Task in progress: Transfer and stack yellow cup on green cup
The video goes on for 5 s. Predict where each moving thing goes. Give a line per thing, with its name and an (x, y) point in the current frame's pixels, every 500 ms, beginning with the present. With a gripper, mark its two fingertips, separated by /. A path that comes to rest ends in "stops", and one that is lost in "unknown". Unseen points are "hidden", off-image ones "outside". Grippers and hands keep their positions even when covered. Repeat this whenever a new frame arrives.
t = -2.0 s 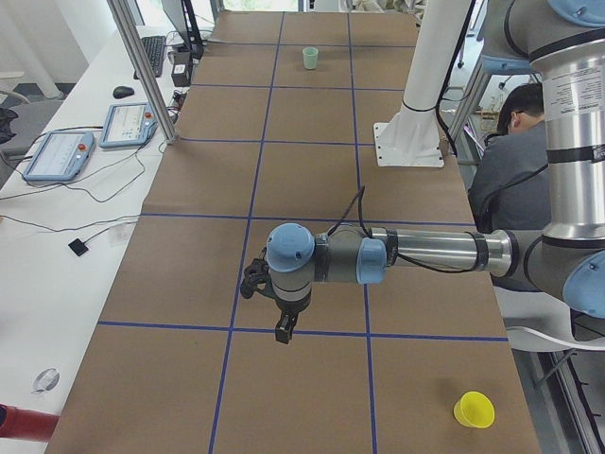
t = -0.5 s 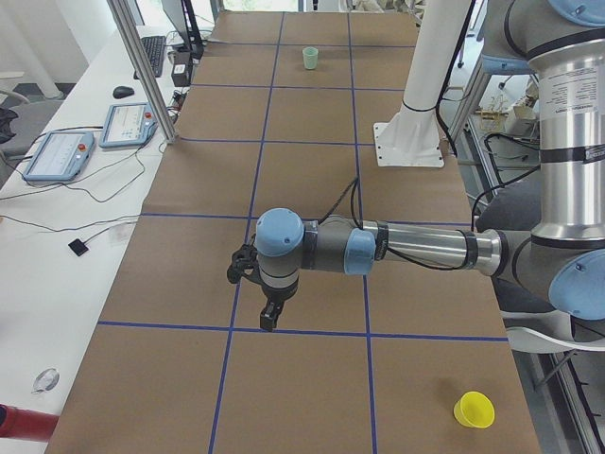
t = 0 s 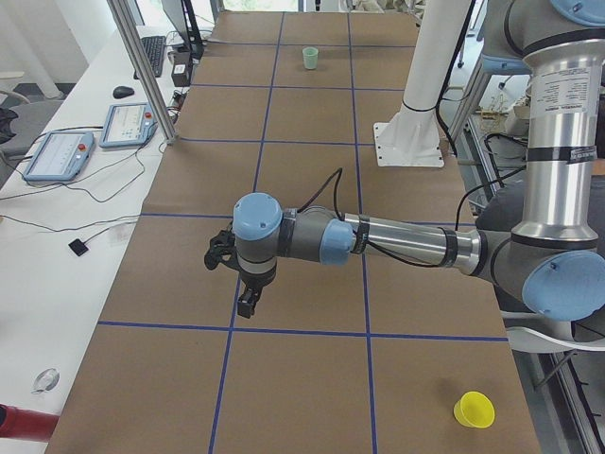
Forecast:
robot's left gripper: (249, 312)/(265, 280) (241, 299)/(258, 268) (230, 307)/(245, 277) (224, 340)/(225, 307) (264, 390)/(245, 360) (315, 434)/(279, 413) (375, 446)/(331, 448) (435, 433)/outside (440, 400)/(413, 433) (416, 383)/(398, 419) (423, 375)/(414, 414)

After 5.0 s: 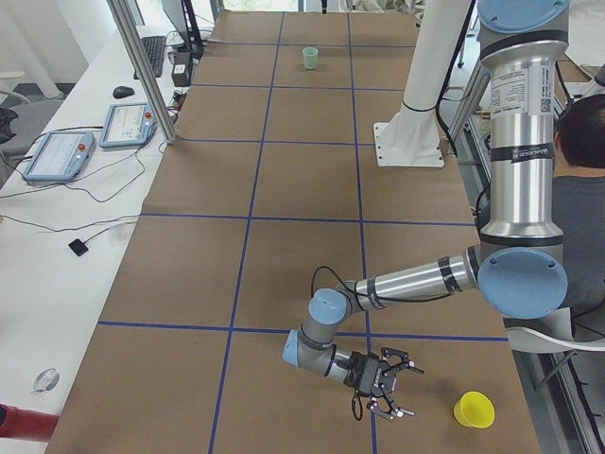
robot's left gripper: (423, 375)/(414, 413) (425, 368)/(422, 407) (430, 372)/(431, 410) (440, 379)/(443, 417) (440, 377)/(446, 415) (442, 375)/(448, 413) (444, 375)/(451, 413) (448, 376)/(455, 414) (449, 376)/(456, 413) (453, 384)/(456, 400) (454, 390)/(455, 393)

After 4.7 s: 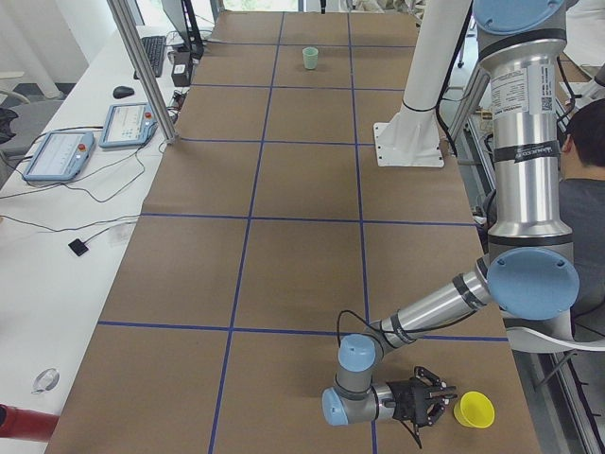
robot's left gripper: (454, 386)/(455, 397) (454, 390)/(455, 392) (449, 376)/(453, 406) (443, 374)/(447, 411) (442, 375)/(445, 411) (445, 376)/(449, 412) (449, 376)/(454, 413) (455, 377)/(461, 414) (457, 379)/(463, 416) (459, 381)/(465, 418) (462, 385)/(469, 423)

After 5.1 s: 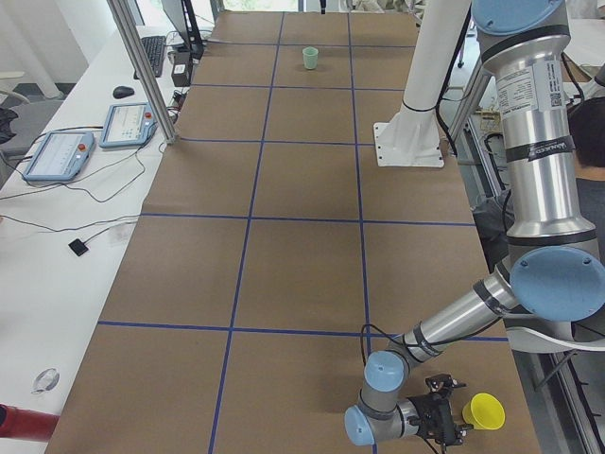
robot's left gripper: (464, 386)/(471, 424) (470, 388)/(478, 427) (470, 389)/(479, 428) (479, 396)/(489, 436) (481, 400)/(490, 440) (476, 398)/(485, 437) (471, 396)/(480, 434) (469, 397)/(477, 432) (474, 411)/(475, 416) (473, 406)/(477, 423) (472, 398)/(483, 437)

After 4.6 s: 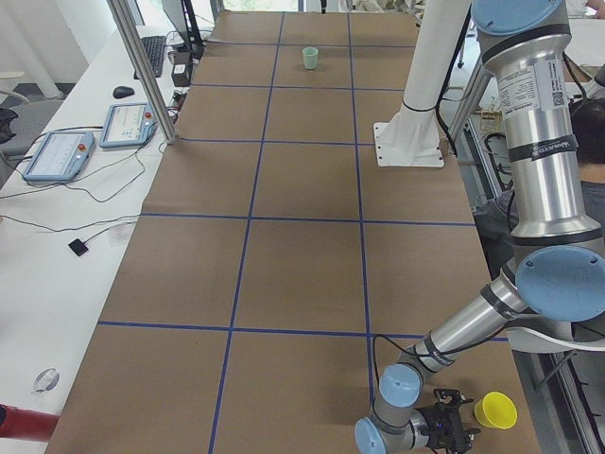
yellow cup: (495, 411) (495, 411) (495, 411) (497, 412) (500, 413) (502, 415) (503, 416) (505, 417) (507, 415) (509, 412) (510, 408)
robot's left gripper: (472, 402)/(478, 429) (473, 398)/(483, 437) (470, 395)/(482, 433) (471, 393)/(483, 432) (480, 396)/(494, 435) (492, 400)/(508, 440) (491, 399)/(507, 439) (494, 403)/(505, 431) (493, 402)/(504, 430) (494, 401)/(505, 429) (500, 392)/(511, 420)

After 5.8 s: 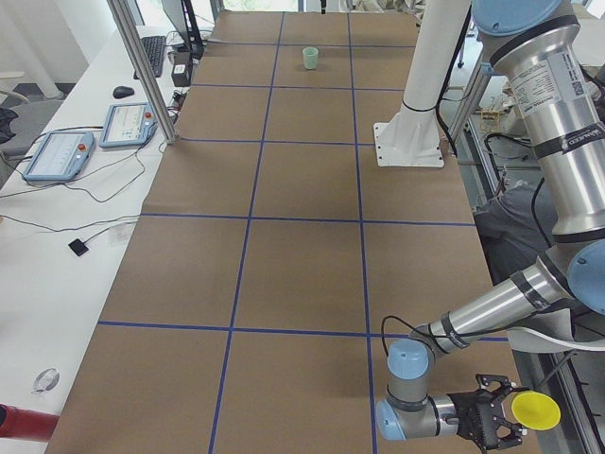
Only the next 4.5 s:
yellow cup: (535, 411) hidden hidden hidden hidden hidden hidden (194, 367) (193, 273) (193, 186)
robot's left gripper: (529, 391)/(537, 424) (553, 404)/(554, 441) (560, 452)/outside outside outside outside outside (186, 382)/(190, 350) (167, 264)/(186, 243) (185, 194)/(209, 182)
robot's right gripper: (323, 16)/(322, 8) (319, 16)/(318, 8) (318, 16)/(316, 8) (320, 17)/(318, 9) (320, 17)/(319, 9) (320, 17)/(319, 10) (320, 17)/(319, 9) (318, 17)/(317, 9) (314, 16)/(312, 8) (297, 11)/(294, 3)

